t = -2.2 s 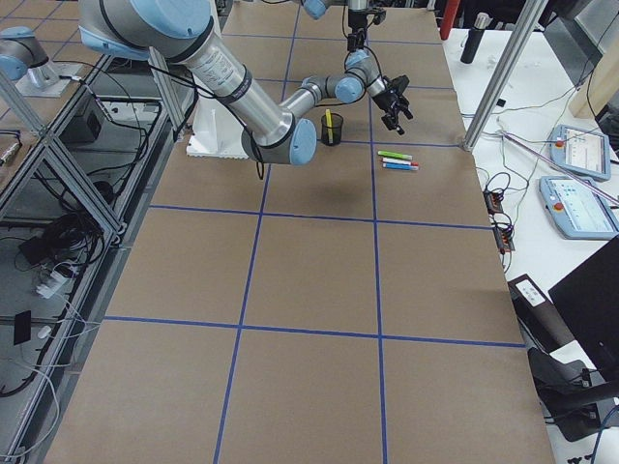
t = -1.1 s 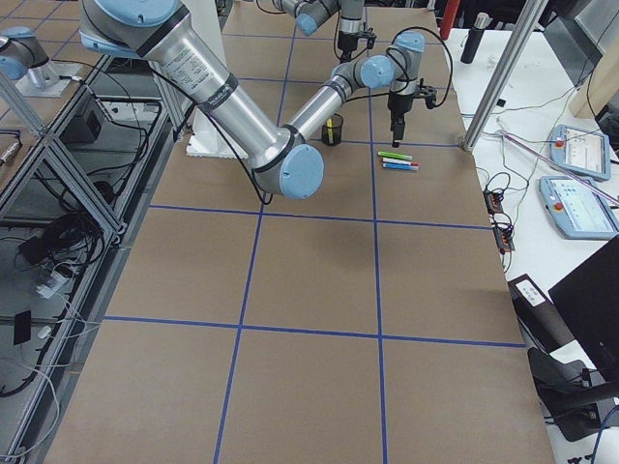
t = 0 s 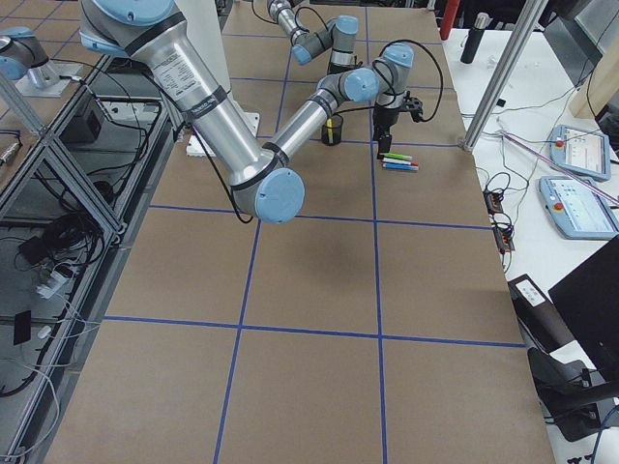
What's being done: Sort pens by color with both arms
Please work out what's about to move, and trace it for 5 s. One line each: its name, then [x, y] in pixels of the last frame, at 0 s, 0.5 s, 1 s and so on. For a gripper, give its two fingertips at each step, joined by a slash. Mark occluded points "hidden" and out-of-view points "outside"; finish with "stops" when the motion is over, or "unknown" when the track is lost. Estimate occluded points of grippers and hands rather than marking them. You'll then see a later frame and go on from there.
robot's left gripper: [332, 111]/[332, 115] [331, 111]/[330, 114] [330, 111]/[330, 114] [329, 112]/[329, 114] [327, 112]/[327, 113] [328, 108]/[327, 109] [338, 90]/[338, 91] [351, 70]/[352, 71] [362, 72]/[363, 72] [382, 80]/[382, 80] [391, 101]/[391, 102]

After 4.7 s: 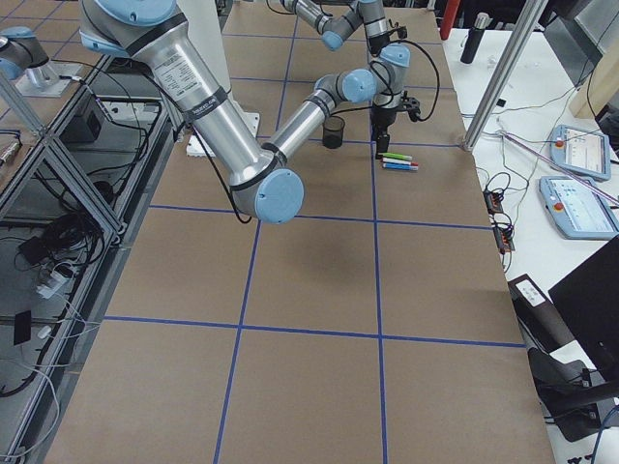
yellow marker pen: hidden hidden [402, 139] [400, 143] [396, 147] [394, 151] hidden hidden hidden [394, 151] [394, 151]
robot's left gripper: [388, 87]/[389, 88] [391, 116]/[392, 117] [390, 130]/[391, 131] [388, 130]/[390, 132] [387, 125]/[390, 130] [386, 95]/[388, 104] [386, 40]/[382, 51] outside/[380, 8] outside outside outside
robot's right gripper: [374, 141]/[378, 158] [374, 142]/[378, 158] [373, 142]/[378, 159] [373, 142]/[377, 159] [374, 141]/[378, 158] [381, 150]/[386, 168] [383, 184]/[392, 205] [371, 241]/[384, 268] [348, 290]/[357, 323] [340, 300]/[344, 334] [343, 299]/[346, 333]

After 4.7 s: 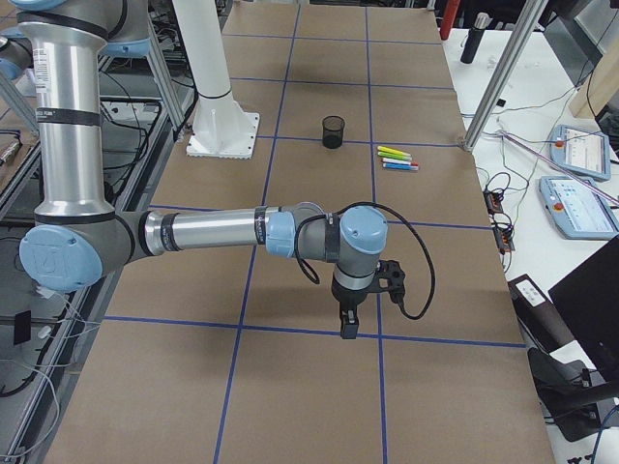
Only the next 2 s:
robot's right gripper: [341, 299]/[344, 334] [344, 298]/[347, 333] [347, 296]/[351, 330] [350, 292]/[354, 326] [352, 286]/[357, 320]

